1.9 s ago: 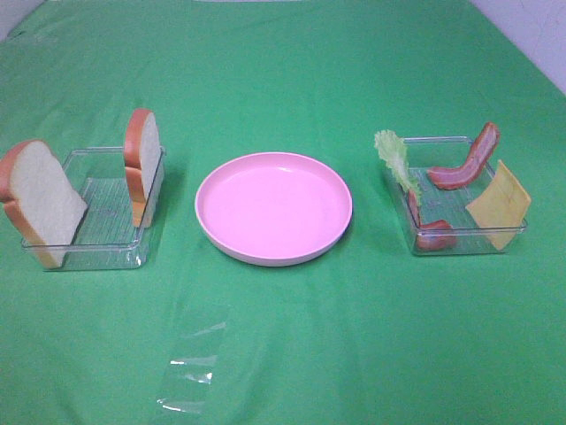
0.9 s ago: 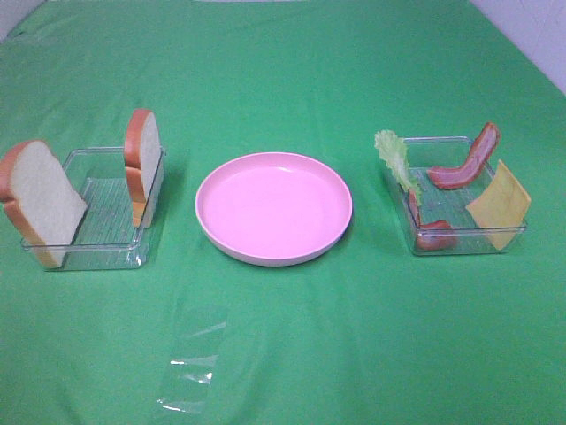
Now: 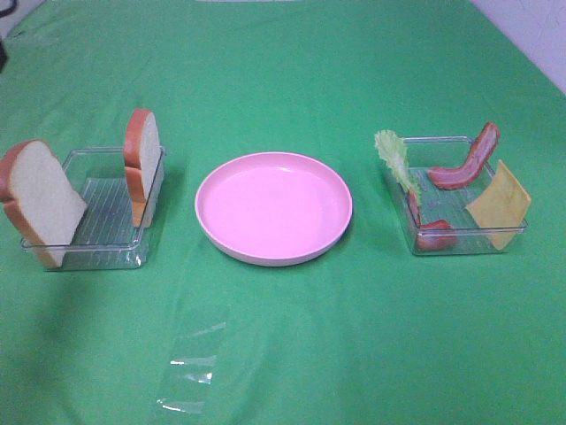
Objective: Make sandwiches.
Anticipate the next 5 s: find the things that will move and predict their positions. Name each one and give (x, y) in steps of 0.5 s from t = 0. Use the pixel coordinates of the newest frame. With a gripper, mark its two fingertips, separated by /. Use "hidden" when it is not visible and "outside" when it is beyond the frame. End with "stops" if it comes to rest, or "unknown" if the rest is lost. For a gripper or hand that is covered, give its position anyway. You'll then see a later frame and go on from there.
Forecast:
white bread slice: (142, 166) (142, 166) (142, 167) (141, 167) (139, 168) (136, 160) (129, 119) (124, 107) (187, 144) (255, 173) (283, 182)
left gripper: outside outside (91, 160)/(170, 169) (102, 162)/(162, 170) (113, 163)/(154, 171) (120, 156)/(145, 163) (111, 113)/(136, 120) (103, 99)/(130, 105) (171, 147)/(194, 142) (242, 180)/(260, 168) (273, 188)/(289, 176)

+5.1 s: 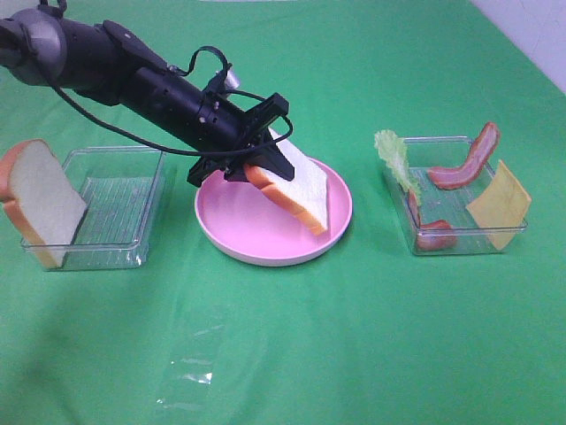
white bread slice: (287, 183) (282, 191) (278, 198) (270, 206) (266, 210) stops
left gripper: (277, 189)/(293, 177) (270, 196)/(292, 179) (263, 202)/(292, 181) (189, 124)/(249, 123) (74, 33)/(158, 43) outside outside outside outside outside outside

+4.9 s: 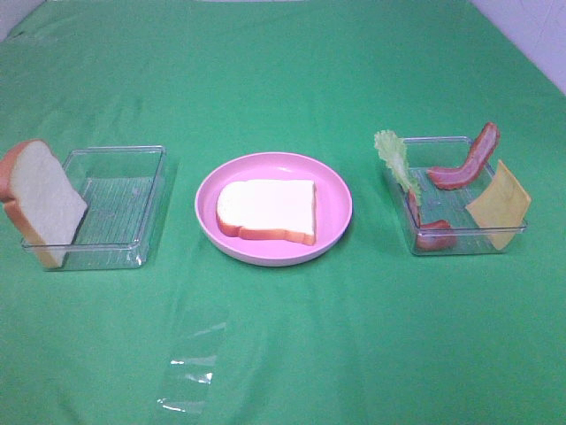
green lettuce leaf: (397, 163) (397, 163) (397, 163) (397, 163) (397, 163) (397, 163) (397, 163) (400, 164) (405, 166) (408, 166) (414, 113)
right gripper: outside outside outside (501, 108)/(560, 111) (396, 112)/(475, 111) (366, 130)/(434, 129) (363, 151)/(427, 149) (373, 163)/(417, 160) (391, 162)/(411, 160) (399, 164)/(407, 162) (413, 106)/(417, 105)

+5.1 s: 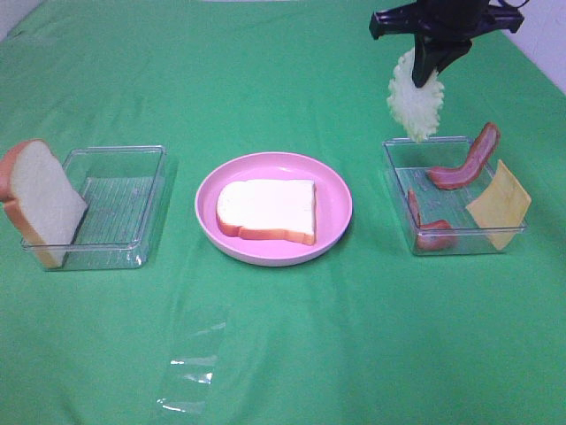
green lettuce leaf: (416, 95) (328, 82) (267, 120) (250, 168) (270, 201) (277, 208) stops
right gripper: (417, 87)/(421, 86) (335, 69)/(338, 71) (274, 106)/(277, 109) (255, 155)/(259, 158) (279, 189)/(283, 192) (270, 180)/(315, 191) (320, 121)/(382, 122) (438, 83)/(510, 84) (462, 97)/(530, 101) (460, 123)/(520, 128) (460, 144)/(506, 148)

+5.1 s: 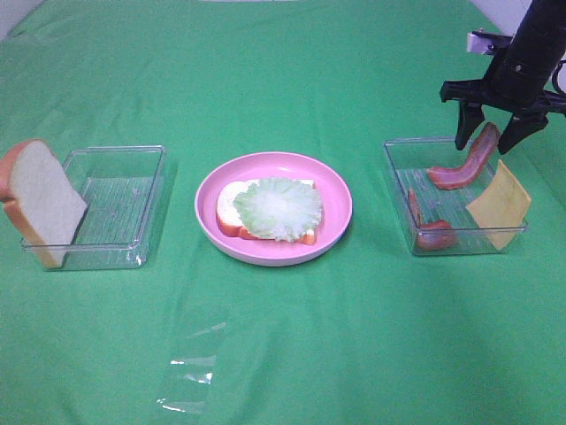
bacon strip: (470, 166) (469, 166) (467, 166) (480, 122) (417, 70) (257, 104) (228, 163) (246, 194) (266, 198) (270, 199) (271, 199)
right gripper: (460, 150)/(502, 153) (468, 150)/(497, 151) (478, 149)/(482, 150) (485, 101)/(489, 102) (424, 42)/(428, 45) (263, 77)/(267, 81) (228, 138)/(232, 141) (259, 176)/(263, 178) (284, 185)/(304, 187) (270, 178)/(331, 181) (311, 171)/(388, 164)

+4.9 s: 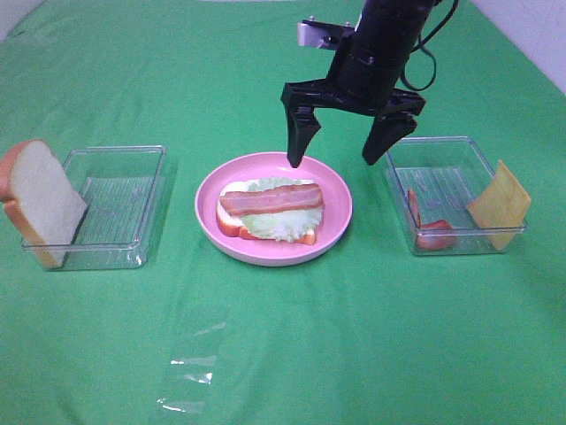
bacon strip: (427, 228) (427, 228) (427, 228) (427, 228) (427, 228) (409, 217) (354, 183) (298, 150) (240, 132) (204, 150) (227, 174)
right gripper: (294, 166)/(369, 164) (353, 182)/(436, 167) (376, 207)/(460, 197) (387, 211)/(449, 203) (398, 214)/(437, 209) (390, 203)/(412, 200) (343, 163)/(357, 163) (296, 124)/(303, 126) (243, 106)/(246, 109) (212, 134)/(215, 137) (243, 166)/(247, 169)

